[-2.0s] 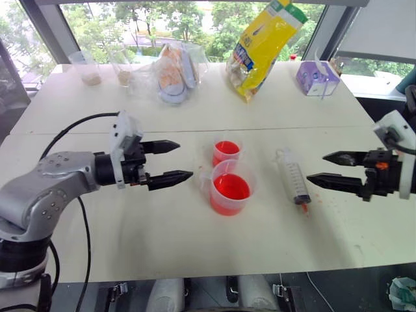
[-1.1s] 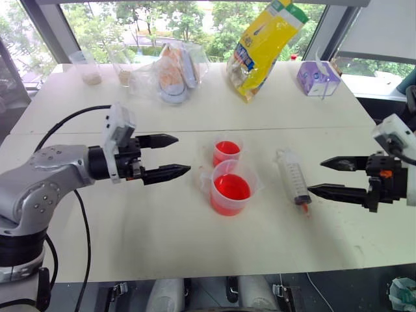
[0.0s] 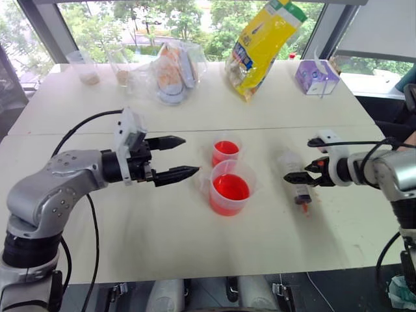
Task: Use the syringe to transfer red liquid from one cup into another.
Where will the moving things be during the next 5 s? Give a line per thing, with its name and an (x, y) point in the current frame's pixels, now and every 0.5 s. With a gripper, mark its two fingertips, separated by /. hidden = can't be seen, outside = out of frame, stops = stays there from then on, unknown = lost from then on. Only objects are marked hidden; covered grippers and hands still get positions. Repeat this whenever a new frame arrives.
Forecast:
clear plastic syringe: (294, 179) (300, 175) (301, 123) (252, 126) (232, 153) (229, 161) (229, 161) (230, 160) (232, 158) stops
left gripper: (187, 141)/(200, 168) (187, 139)/(202, 167) (195, 114)/(209, 142) (208, 102)/(219, 130) (218, 98)/(227, 128) (226, 108)/(233, 139) (231, 119)/(237, 141) (235, 126)/(237, 136) (237, 124)/(239, 134) (240, 121)/(242, 131) (240, 117)/(242, 127)
right gripper: (304, 168)/(283, 177) (294, 166)/(282, 172) (300, 108)/(282, 116) (256, 115)/(237, 125) (237, 141)/(219, 153) (234, 147)/(215, 162) (233, 148)/(215, 163) (234, 147)/(216, 162) (236, 146)/(218, 161) (238, 148)/(220, 162) (239, 148)/(221, 162)

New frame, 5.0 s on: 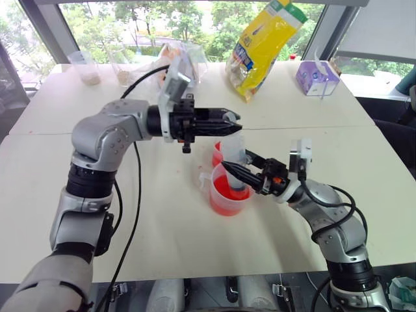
clear plastic syringe: (234, 157) (234, 156) (230, 156) (231, 147) (249, 81) (239, 83) (231, 97) (229, 99) (227, 102) (226, 104) (225, 106)
left gripper: (240, 117)/(242, 127) (240, 116)/(242, 125) (232, 105)/(238, 129) (215, 103)/(223, 132) (190, 98)/(202, 123) (195, 71)/(210, 96) (213, 52)/(229, 71) (228, 53)/(238, 65) (240, 55)/(245, 62) (238, 60)/(244, 66) (237, 64)/(243, 71)
right gripper: (239, 148)/(221, 162) (239, 148)/(221, 162) (235, 149)/(217, 164) (236, 140)/(217, 154) (255, 76)/(233, 86) (245, 81)/(225, 88) (237, 94)/(218, 102) (234, 97)/(216, 106) (232, 100)/(214, 109) stops

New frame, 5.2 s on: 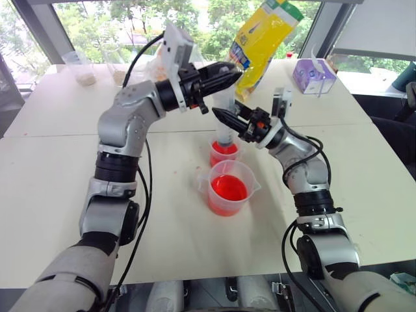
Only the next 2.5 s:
clear plastic syringe: (224, 107) (228, 101) (232, 93) (267, 107) (305, 160) (304, 174)
left gripper: (237, 66)/(242, 73) (217, 68)/(226, 78) (192, 70)/(206, 84) (180, 98)/(196, 116) (189, 127)/(204, 149) (192, 131)/(207, 154)
right gripper: (230, 99)/(212, 109) (234, 93)/(215, 101) (239, 84)/(219, 92) (269, 96)/(253, 101) (300, 147)/(289, 150) (297, 162)/(287, 165)

